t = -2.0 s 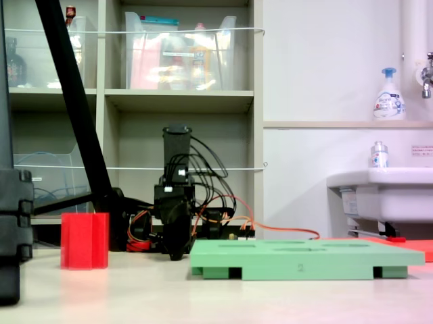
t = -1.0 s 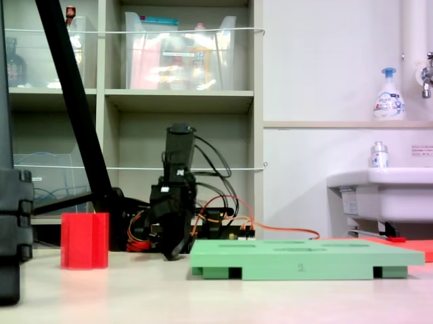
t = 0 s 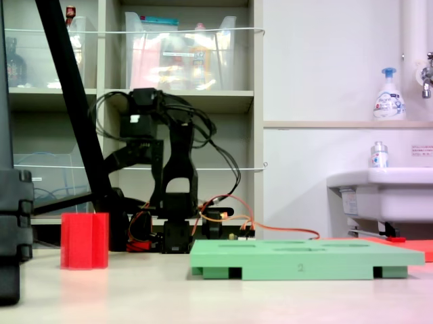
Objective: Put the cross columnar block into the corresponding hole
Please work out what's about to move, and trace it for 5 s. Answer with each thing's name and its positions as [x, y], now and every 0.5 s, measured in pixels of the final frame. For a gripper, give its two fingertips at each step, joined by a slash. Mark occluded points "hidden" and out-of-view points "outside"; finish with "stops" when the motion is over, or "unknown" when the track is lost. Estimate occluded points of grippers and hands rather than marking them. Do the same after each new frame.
red cross-shaped block: [85, 241] [85, 241] [85, 241] [87, 239] [90, 234] [110, 212] [186, 189] [224, 197] [262, 205] [294, 212] [301, 221]
black robot gripper: [95, 177]/[155, 207] [65, 195]/[136, 226] [36, 214]/[116, 246] [50, 221]/[117, 240] [64, 222]/[120, 230] [90, 199]/[145, 205] [165, 177]/[216, 184] [200, 188]/[253, 190] [236, 199]/[290, 196] [266, 208]/[322, 201] [271, 220]/[328, 214]

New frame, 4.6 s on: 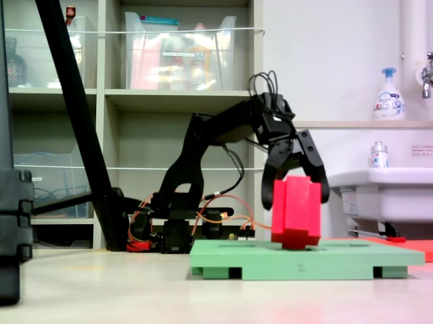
red cross-shaped block: [296, 212] [302, 223] [298, 207] [291, 210] [289, 212] [291, 215] [292, 218] [294, 217] [297, 215] [299, 213] [304, 218]
black robot gripper: [267, 209]/[324, 201] [272, 223]/[329, 217] [267, 204]/[324, 198] [262, 203]/[318, 201] [262, 203]/[317, 202] [263, 203]/[320, 201] [265, 203]/[322, 200] [268, 201]/[325, 198] [271, 198]/[328, 196] [274, 195]/[330, 194] [280, 200]/[336, 198]

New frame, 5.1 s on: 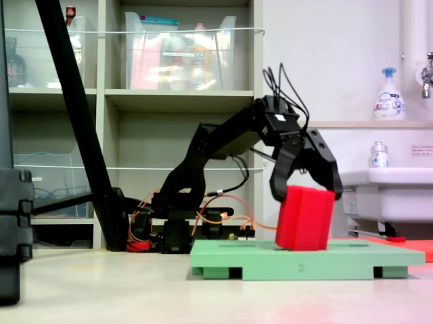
red cross-shaped block: [305, 219] [306, 219] [300, 218] [300, 218] [304, 219] [306, 221] [303, 237] [302, 243] stops
black robot gripper: [281, 200]/[337, 198] [281, 200]/[338, 198] [276, 199]/[332, 198] [276, 199]/[333, 198] [282, 198]/[337, 199] [284, 202]/[339, 203] [275, 221]/[333, 219] [251, 205]/[328, 218] [219, 194]/[295, 221] [186, 193]/[243, 229] [153, 191]/[190, 238]

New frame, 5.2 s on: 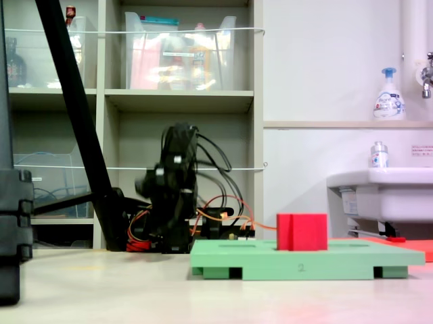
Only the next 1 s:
black robot gripper: [139, 191]/[169, 242] [158, 247]/[167, 256] [167, 259]/[172, 259]

